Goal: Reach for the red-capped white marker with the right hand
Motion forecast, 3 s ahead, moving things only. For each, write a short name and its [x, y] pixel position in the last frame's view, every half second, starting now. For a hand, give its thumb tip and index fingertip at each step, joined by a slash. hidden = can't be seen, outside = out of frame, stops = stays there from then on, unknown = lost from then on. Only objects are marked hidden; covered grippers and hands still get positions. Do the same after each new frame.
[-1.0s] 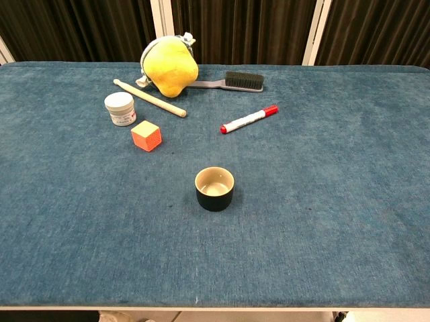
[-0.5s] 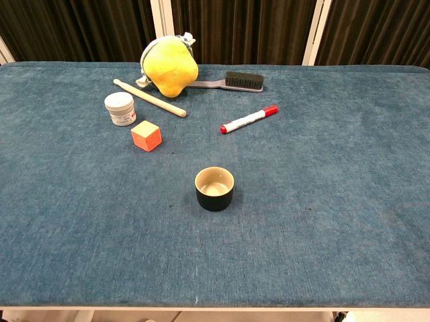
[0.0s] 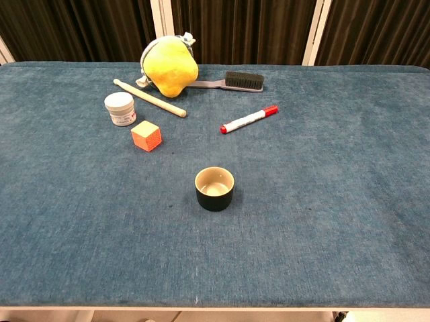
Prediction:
red-capped white marker: [249, 119] [249, 119] [249, 119] [249, 120] [251, 120] [257, 109] [262, 65]
five-fingered robot hand: outside [364, 101]/[339, 65] [274, 113]/[256, 91] [255, 127]/[246, 112] [249, 131]/[245, 119] [249, 116]/[249, 104] [255, 73]/[255, 58]

